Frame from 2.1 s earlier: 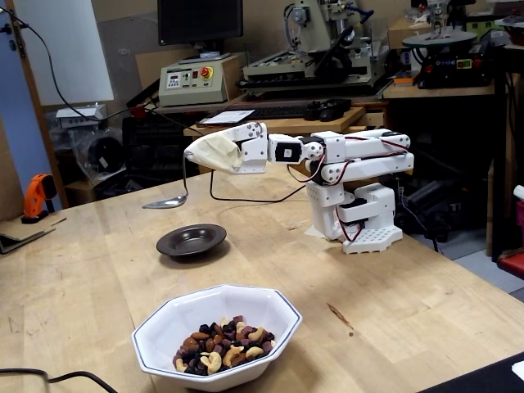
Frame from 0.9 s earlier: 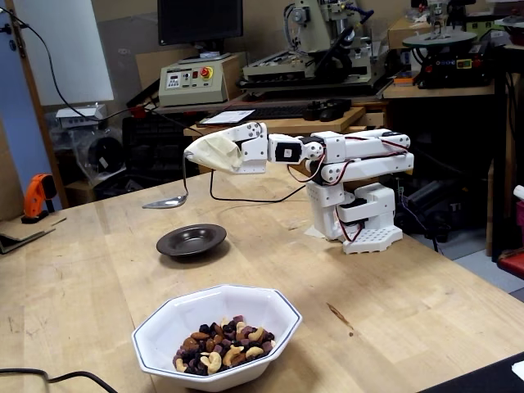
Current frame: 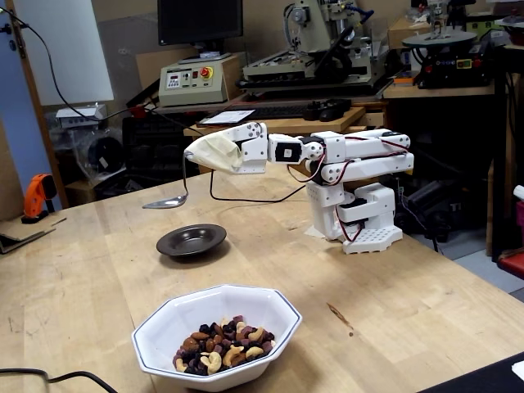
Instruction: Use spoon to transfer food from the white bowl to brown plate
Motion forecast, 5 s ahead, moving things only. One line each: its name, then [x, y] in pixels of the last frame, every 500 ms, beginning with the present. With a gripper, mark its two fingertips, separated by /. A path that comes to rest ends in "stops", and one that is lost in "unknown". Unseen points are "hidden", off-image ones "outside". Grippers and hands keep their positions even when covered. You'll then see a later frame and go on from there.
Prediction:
bent metal spoon: [174, 192] [174, 192] [174, 192] [170, 192] [164, 193] [143, 195] [145, 221] [155, 240] [166, 259] [183, 273] [202, 287]
white robot gripper: [186, 151]/[187, 158] [186, 151]/[187, 158] [186, 151]/[187, 158] [180, 151]/[182, 158] [173, 151]/[174, 158] [154, 153]/[155, 160] [157, 180]/[159, 186] [170, 197]/[173, 204] [183, 215]/[186, 222] [200, 227]/[204, 233] [218, 237]/[223, 242]

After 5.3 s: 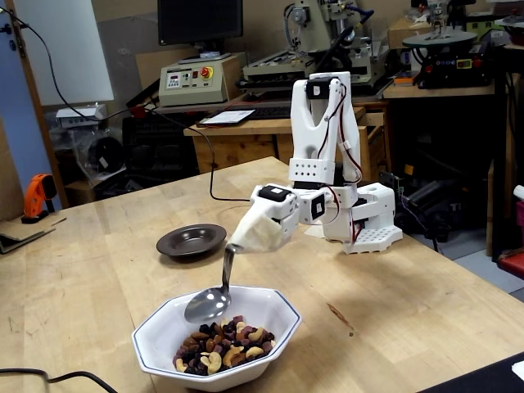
bent metal spoon: [214, 295] [219, 309] [212, 309] [209, 320] [206, 331] [190, 324] [174, 318] [177, 319] [185, 324] [193, 329] [201, 331]
white octagonal bowl of trail mix: [217, 336] [217, 336] [217, 336] [217, 336] [217, 336] [204, 336] [191, 335] stops
brown almond: [210, 345] [210, 345] [210, 345] [210, 346] [210, 347] [194, 346] [179, 344] [179, 344] [185, 347] [191, 350] [194, 351]
brown almond: [218, 339] [218, 339] [218, 339] [219, 340] [220, 341] [209, 339] [197, 337] [198, 337] [206, 340] [212, 345] [215, 348]
white robot gripper: [229, 243]/[234, 248] [232, 260]/[237, 265] [232, 262]/[236, 268] [230, 275]/[235, 280] [229, 287]/[233, 293] [212, 283]/[217, 289] [196, 278]/[200, 284] [198, 281]/[202, 286] [205, 285]/[210, 290] [209, 286]/[215, 292] [212, 286]/[218, 291]

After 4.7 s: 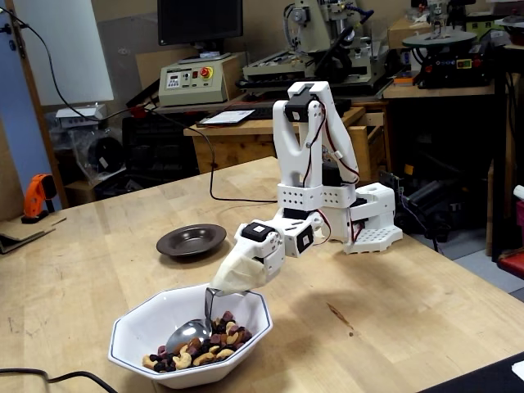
bent metal spoon: [194, 330] [205, 331] [218, 330] [213, 328] [185, 305] [180, 296] [156, 259] [132, 232] [119, 218] [119, 204] [127, 191]
brown almond: [192, 350] [196, 353] [203, 357] [201, 355] [167, 325] [162, 315] [138, 274] [116, 244] [106, 229] [108, 212] [118, 198]
brown almond: [213, 346] [216, 348] [216, 349] [212, 348] [179, 320] [174, 311] [151, 271] [130, 241] [119, 227] [119, 211] [126, 197]
white robot gripper: [209, 286]/[215, 291] [214, 285]/[219, 291] [218, 284]/[224, 289] [212, 282]/[217, 287] [185, 253]/[190, 259] [182, 244]/[186, 249] [166, 207]/[169, 214] [144, 186]/[146, 193] [132, 177]/[135, 184] [130, 166]/[132, 173] [137, 156]/[138, 162]

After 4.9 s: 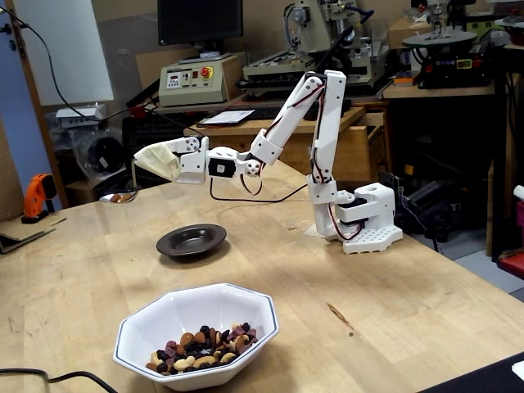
bent metal spoon: [124, 191] [140, 190] [156, 188] [165, 184] [174, 177] [173, 172] [178, 182] [184, 205] [183, 219] [183, 217] [182, 212]
brown almond: [115, 198] [133, 196] [150, 195] [158, 191] [168, 183] [167, 179] [173, 188] [179, 211] [178, 225] [178, 223] [176, 220]
brown almond: [124, 197] [139, 197] [154, 196] [164, 192] [175, 183] [175, 179] [180, 189] [185, 212] [183, 226] [184, 223] [183, 220]
white robot gripper: [135, 156]/[136, 162] [147, 156]/[148, 163] [160, 156]/[161, 163] [171, 152]/[172, 159] [183, 146]/[184, 152] [183, 142]/[184, 149] [184, 153]/[185, 159] [184, 174]/[185, 180] [183, 188]/[183, 193] stops

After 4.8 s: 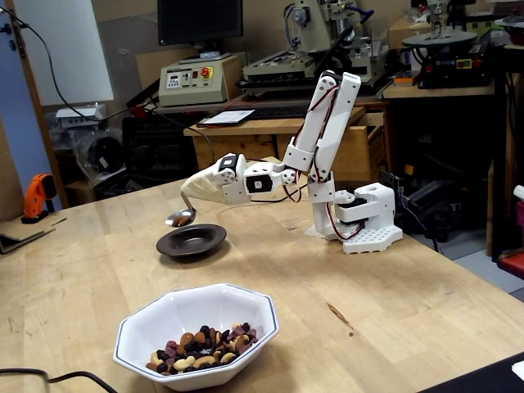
bent metal spoon: [183, 214] [182, 210] [178, 208] [173, 210] [170, 213] [172, 222] [171, 241] [141, 218] [127, 214] [140, 208] [158, 200]
brown almond: [177, 221] [174, 219] [184, 238] [194, 243] [199, 239] stops
brown almond: [183, 221] [182, 218] [180, 216] [193, 232] [203, 242] stops
white robot gripper: [182, 188]/[183, 193] [181, 188]/[183, 193] [179, 190]/[181, 195] [177, 194]/[179, 198] [175, 196]/[178, 200] [176, 198]/[178, 203] [175, 208]/[177, 214] [152, 180]/[154, 186] [133, 173]/[136, 179] [142, 164]/[144, 170] [161, 155]/[163, 161]

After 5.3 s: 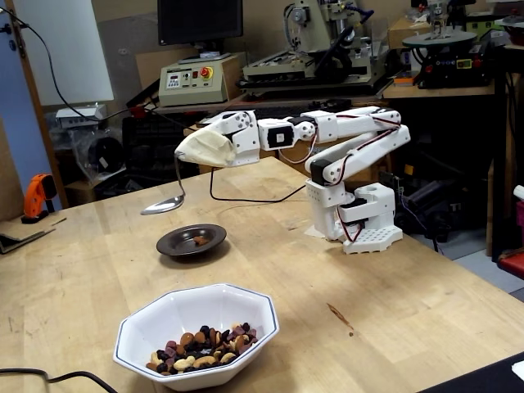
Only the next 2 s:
bent metal spoon: [169, 195] [181, 214] stops
white robot gripper: [176, 151]/[178, 157] [185, 170]/[187, 177] [188, 173]/[190, 180] stops

